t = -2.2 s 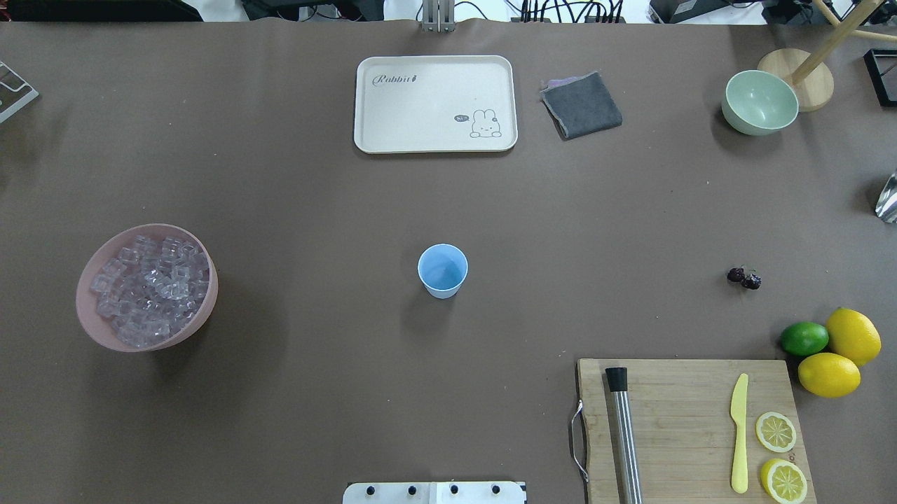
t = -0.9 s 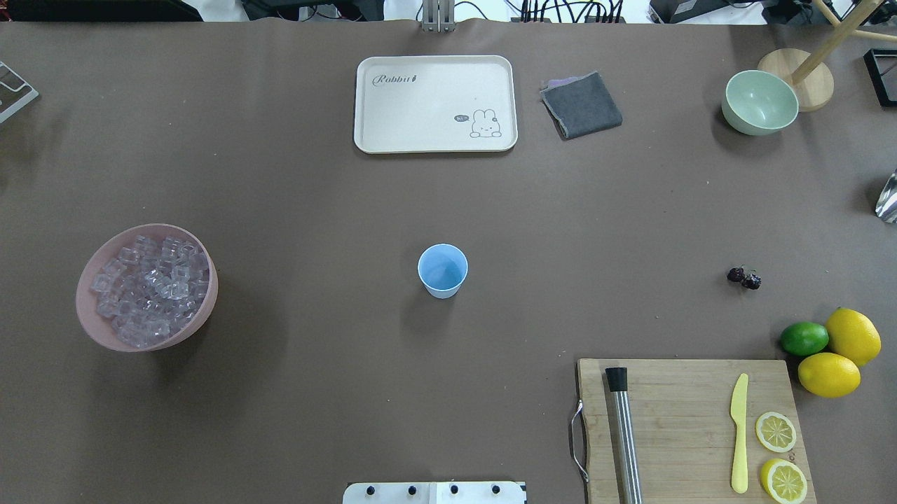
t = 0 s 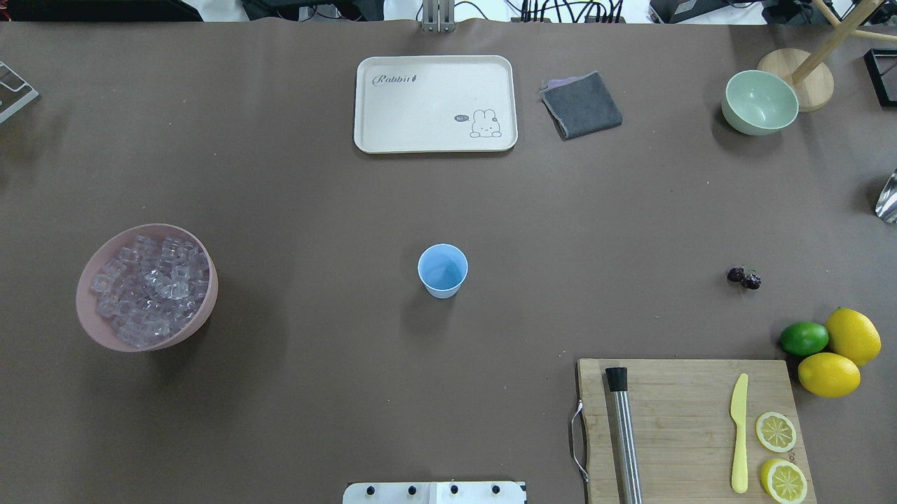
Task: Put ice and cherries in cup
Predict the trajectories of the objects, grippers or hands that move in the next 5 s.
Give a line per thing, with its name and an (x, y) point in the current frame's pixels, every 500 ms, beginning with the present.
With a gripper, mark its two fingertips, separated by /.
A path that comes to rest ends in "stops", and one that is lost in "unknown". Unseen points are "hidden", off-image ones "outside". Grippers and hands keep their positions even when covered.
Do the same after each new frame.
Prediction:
robot's left gripper: outside outside outside outside/(32, 234) (74, 268)/(119, 267) (114, 296)/(154, 296) (132, 310)/(167, 314) (134, 315)/(167, 321) (137, 318)/(170, 324) stops

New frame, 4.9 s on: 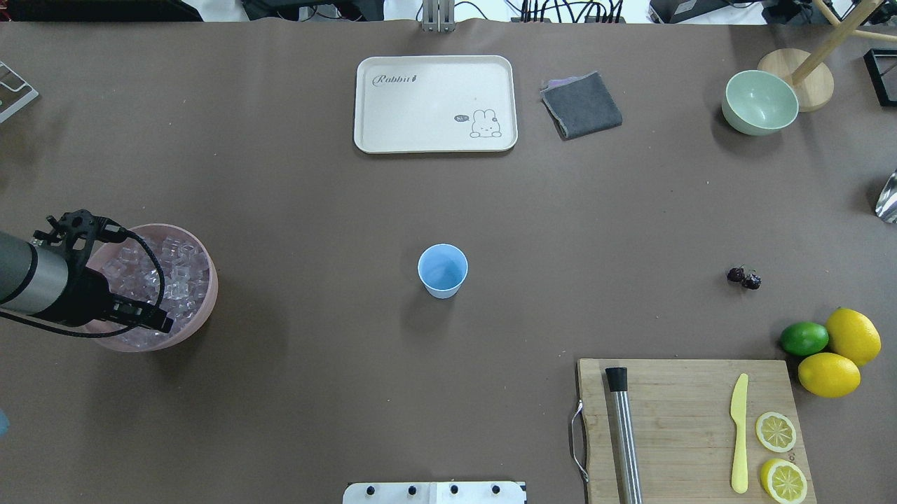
clear ice cube: (163, 325) (165, 329) (161, 329) (157, 297) (264, 289) (372, 281) (449, 275) (441, 278) stops
robot's left gripper: (141, 320)/(170, 326) (147, 325)/(172, 330) (151, 328)/(164, 330) (136, 295)/(148, 296) (248, 265)/(260, 263) (400, 269)/(415, 266) (443, 274)/(457, 272) (442, 263)/(457, 262) (410, 243)/(444, 240) (265, 224)/(312, 228) (121, 253)/(170, 263)

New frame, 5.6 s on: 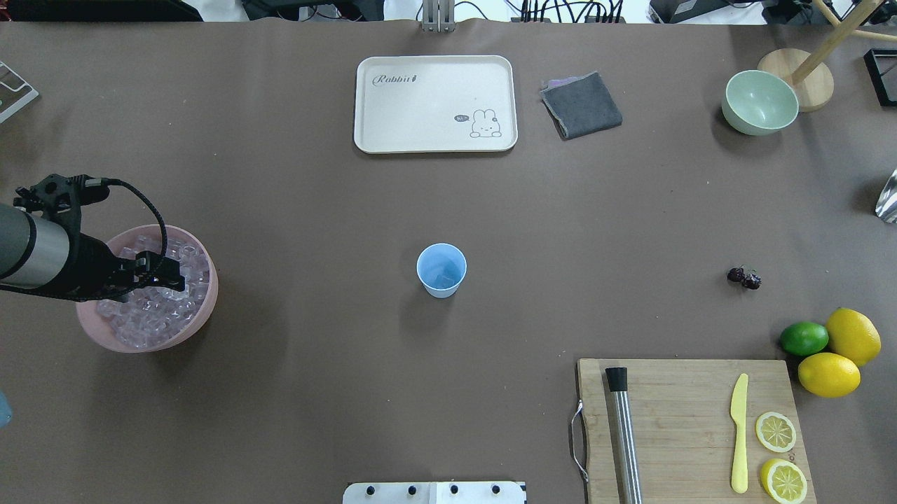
clear ice cube: (196, 286) (196, 286) (196, 286) hidden hidden (186, 286) (234, 264) (367, 256) (443, 260) (445, 267) (439, 273)
robot's left gripper: (129, 294)/(181, 284) (137, 298)/(186, 288) (156, 292)/(200, 283) (171, 297)/(208, 291) (181, 296)/(200, 293) (178, 291)/(194, 288) (211, 268)/(227, 265) (369, 260)/(386, 256) (431, 268)/(448, 263) (433, 264)/(451, 260) (390, 245)/(444, 237)

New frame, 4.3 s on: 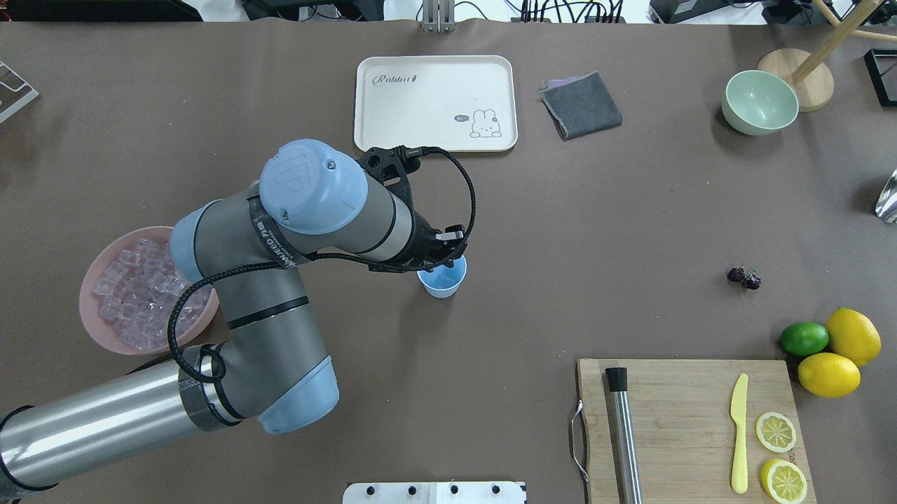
robot's left gripper: (433, 265)/(450, 261) (412, 260)/(462, 249) (316, 218)/(369, 218) (189, 198)/(237, 214) (134, 210)/(179, 231) (136, 235)/(179, 259) (151, 252)/(192, 277) (160, 258)/(196, 281) (169, 264)/(201, 285) (181, 270)/(196, 280) (177, 267)/(190, 276)

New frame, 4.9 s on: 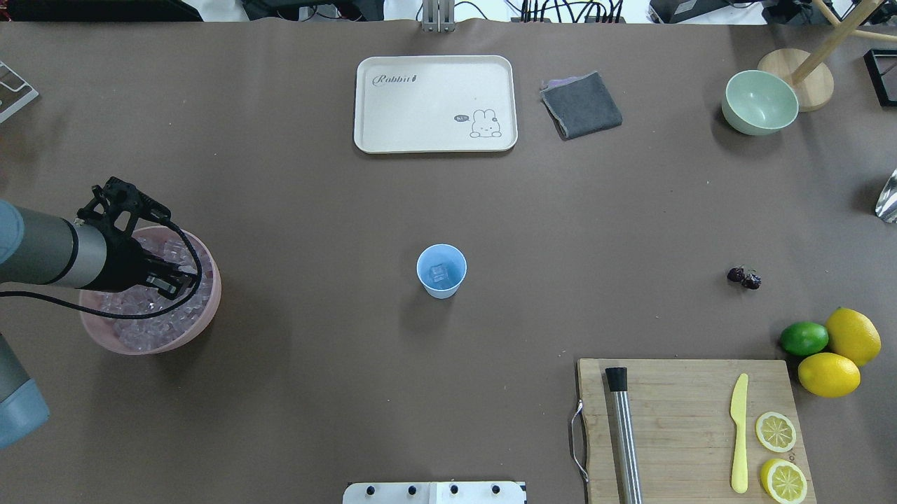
clear ice cube: (185, 287) (229, 256) (340, 255) (433, 267) (464, 266) (450, 266) (440, 267) stops
pair of dark cherries: (744, 279) (744, 279) (744, 279) (744, 279) (744, 279) (744, 279) (744, 279) (742, 279) (739, 279) (735, 278) (664, 252)
robot's left gripper: (180, 270)/(193, 279) (188, 246)/(201, 253) (328, 254)/(343, 258) (419, 275)/(435, 277) (437, 269)/(454, 270) (416, 259)/(472, 264) (413, 259)/(471, 263) (413, 259)/(471, 264) (410, 259)/(469, 264) (406, 259)/(465, 264) (335, 238)/(395, 248)
robot's right gripper: outside outside outside (829, 231)/(870, 222) (781, 235)/(823, 222) (758, 252)/(800, 236) (753, 272)/(786, 259) (749, 278)/(773, 268) (749, 279)/(765, 273) (753, 274)/(754, 274) (696, 248)/(698, 248)

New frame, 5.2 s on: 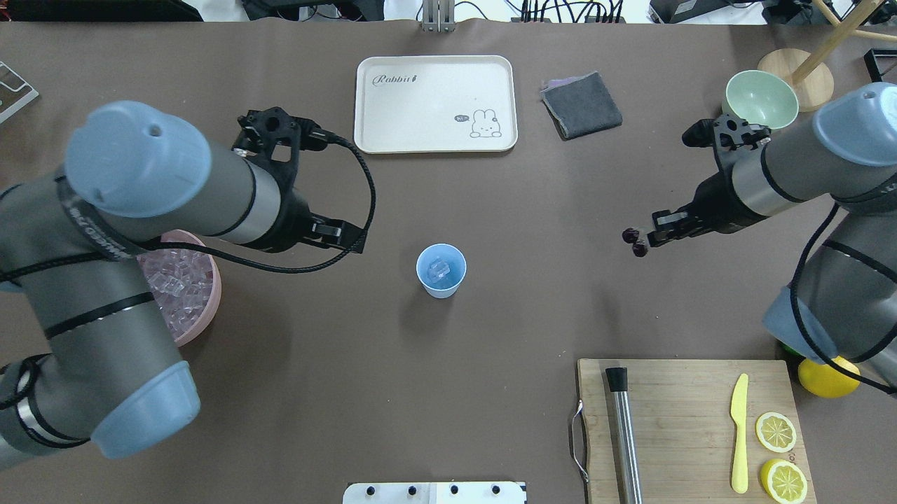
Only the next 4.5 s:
pair of dark cherries: (635, 242) (520, 261) (467, 273) hidden hidden hidden (448, 274) stops
robot's left gripper: (296, 230)/(354, 244) (207, 211)/(260, 234) (186, 213)/(234, 237) (184, 219)/(232, 243) (184, 220)/(232, 243) (183, 219)/(232, 240) (114, 200)/(163, 218) outside outside outside
robot's right gripper: (651, 242)/(652, 242) (527, 262)/(528, 262) (471, 276)/(473, 276) (450, 275)/(452, 275) (441, 263)/(442, 263) (434, 248)/(463, 250) (530, 215)/(586, 216) (740, 211)/(792, 199) outside outside

